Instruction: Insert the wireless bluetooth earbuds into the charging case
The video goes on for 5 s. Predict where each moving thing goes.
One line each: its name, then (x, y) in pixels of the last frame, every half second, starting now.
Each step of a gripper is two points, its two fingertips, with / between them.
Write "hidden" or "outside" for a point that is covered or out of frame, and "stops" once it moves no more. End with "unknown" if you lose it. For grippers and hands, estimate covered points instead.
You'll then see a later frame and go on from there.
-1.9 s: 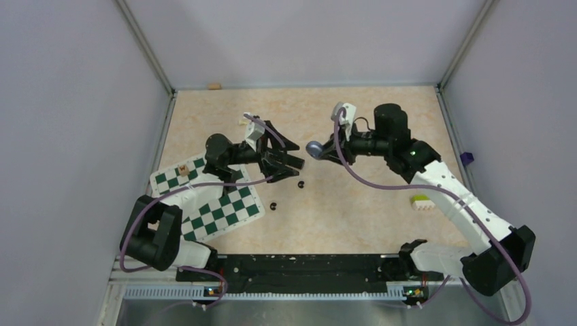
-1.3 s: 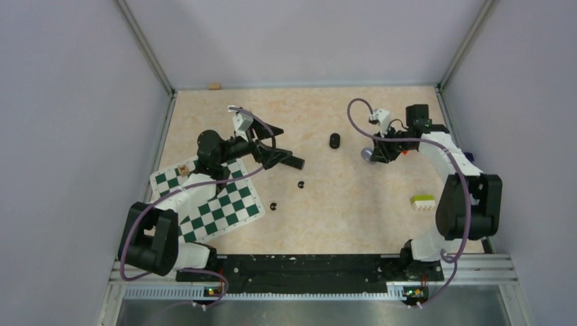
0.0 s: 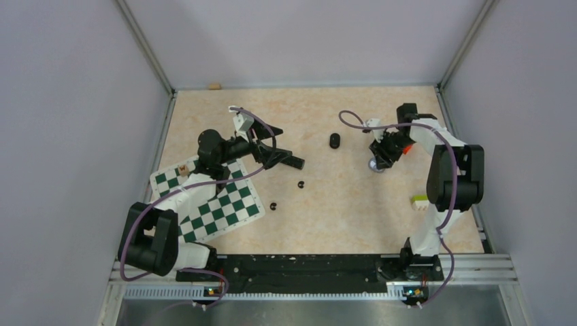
black charging case: (334, 140) (334, 140) (334, 140) (334, 140) (334, 140) (329, 140) (325, 142) (325, 152) (321, 160) stops
robot's left gripper: (283, 131)/(292, 151) (283, 131)/(292, 151) (283, 130)/(292, 150) (283, 130)/(291, 150) (283, 130)/(291, 150) (283, 130)/(291, 150) (283, 130)/(291, 150) (286, 136)/(294, 154) (296, 147)/(302, 163) (293, 144)/(299, 161) (289, 140)/(296, 157)
robot's right gripper: (377, 168)/(382, 161) (377, 160)/(385, 151) (349, 134)/(361, 128) (340, 140)/(349, 140) (334, 139)/(344, 140) (326, 141)/(332, 141) (328, 143)/(330, 143) (329, 144)/(331, 143) (330, 145)/(332, 143) (322, 170)/(328, 161) (320, 169)/(328, 158)

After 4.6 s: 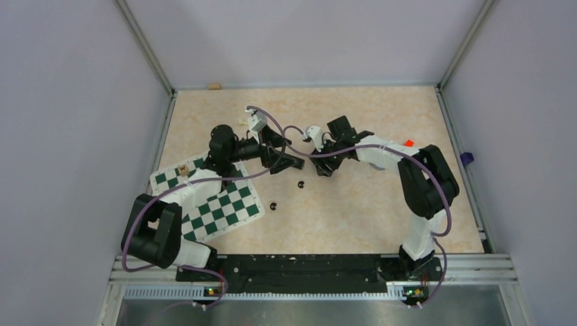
black charging case: (321, 164) (319, 160) (317, 158) (320, 150) (318, 132) hidden hidden hidden hidden (309, 159) (311, 173)
robot's left gripper: (291, 143)/(298, 160) (289, 140)/(296, 157) (288, 138)/(295, 155) (275, 130)/(285, 140) (289, 137)/(297, 145) (303, 149)/(308, 158) (305, 151)/(308, 158) (305, 151)/(308, 158) (306, 154)/(308, 157) (308, 158)/(309, 162) (311, 173)/(311, 178)
robot's right gripper: (319, 173)/(325, 163) (317, 166)/(325, 154) (316, 165)/(322, 157) (323, 150)/(328, 142) (314, 154)/(318, 143) (312, 155)/(316, 144) (308, 159)/(311, 148) (306, 160)/(309, 149) (305, 168)/(312, 145) (319, 163)/(327, 137) (319, 183)/(320, 164)

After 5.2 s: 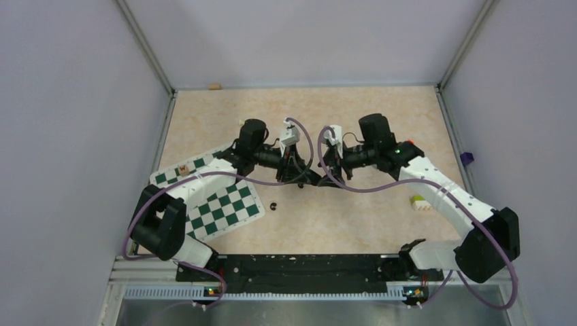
black charging case: (312, 177) (311, 178) (312, 174) (313, 163) (312, 165) (311, 166) (312, 167) (311, 166) (311, 165) (313, 165) (308, 161)
robot's left gripper: (312, 176)/(312, 181) (312, 177)/(312, 182) (313, 172)/(312, 186) (313, 169)/(312, 182) (313, 168)/(312, 176) (313, 168)/(313, 173) (313, 168)/(313, 173) (312, 169)/(312, 175) (312, 166)/(312, 172) (313, 170)/(312, 175) (306, 165)/(305, 170)
robot's right gripper: (318, 183)/(318, 166) (316, 185)/(316, 178) (316, 182)/(316, 177) (317, 170)/(317, 165) (315, 172)/(315, 167) (315, 172)/(315, 167) (315, 177)/(316, 163) (314, 171)/(318, 153) (315, 165)/(321, 148) (323, 158)/(331, 139) (323, 148)/(334, 132)

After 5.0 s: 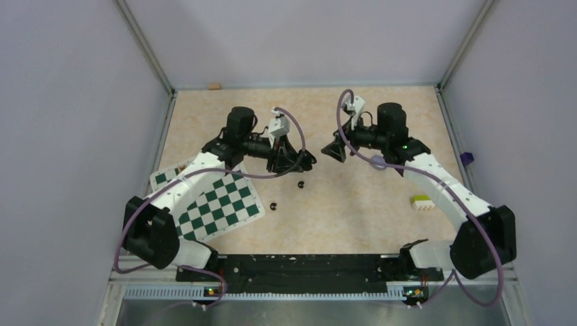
black charging case: (307, 160) (287, 162) (269, 165) stops
robot's left gripper: (304, 163)/(304, 169) (275, 155)/(275, 162) (267, 167)/(268, 174) stops
robot's right gripper: (322, 149)/(333, 134) (311, 161)/(318, 153) (291, 175)/(295, 170) (294, 185)/(297, 181) (297, 185)/(300, 181) (298, 190)/(301, 186) (305, 177)/(308, 174) (305, 181)/(309, 178) (301, 185)/(305, 182) (300, 185)/(305, 182) (305, 182)/(308, 181)

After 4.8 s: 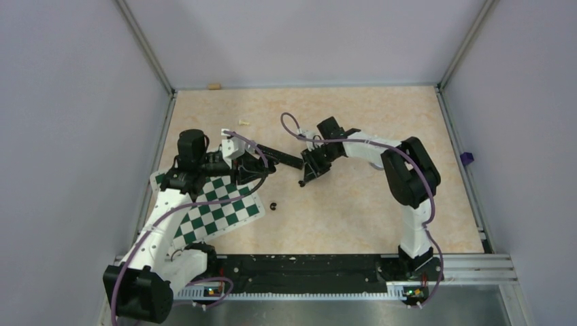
black charging case: (269, 166) (269, 166) (269, 166) (270, 166) (270, 167) (280, 172) (292, 177) (290, 179) stops
black earbud: (302, 184) (302, 184) (301, 184) (300, 185) (302, 171) (304, 170) (306, 169) hidden hidden hidden hidden
robot's left gripper: (267, 166)/(268, 173) (267, 166)/(268, 173) (267, 166)/(268, 173) (267, 167)/(268, 174) (267, 167)/(268, 175) (282, 176)/(281, 183) (289, 179)/(287, 186) stops
robot's right gripper: (304, 182)/(308, 180) (304, 183)/(307, 181) (302, 184)/(305, 182) (300, 188)/(300, 187) (303, 171)/(303, 171) (318, 145)/(318, 144) (309, 170)/(309, 168) (299, 181)/(299, 179) (292, 178)/(292, 176) stops

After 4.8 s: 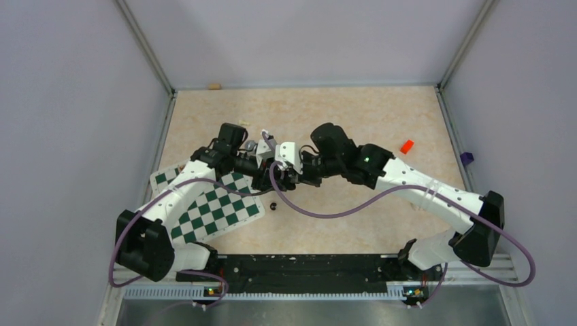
robot's right gripper: (291, 180)/(291, 178) (289, 182)/(289, 179) (287, 181)/(287, 178) (286, 182)/(286, 177) (284, 179)/(285, 173) (281, 178)/(283, 168) (281, 180)/(283, 164) (283, 172)/(286, 156) (285, 166)/(288, 150) (287, 176)/(291, 155) (285, 171)/(289, 150)

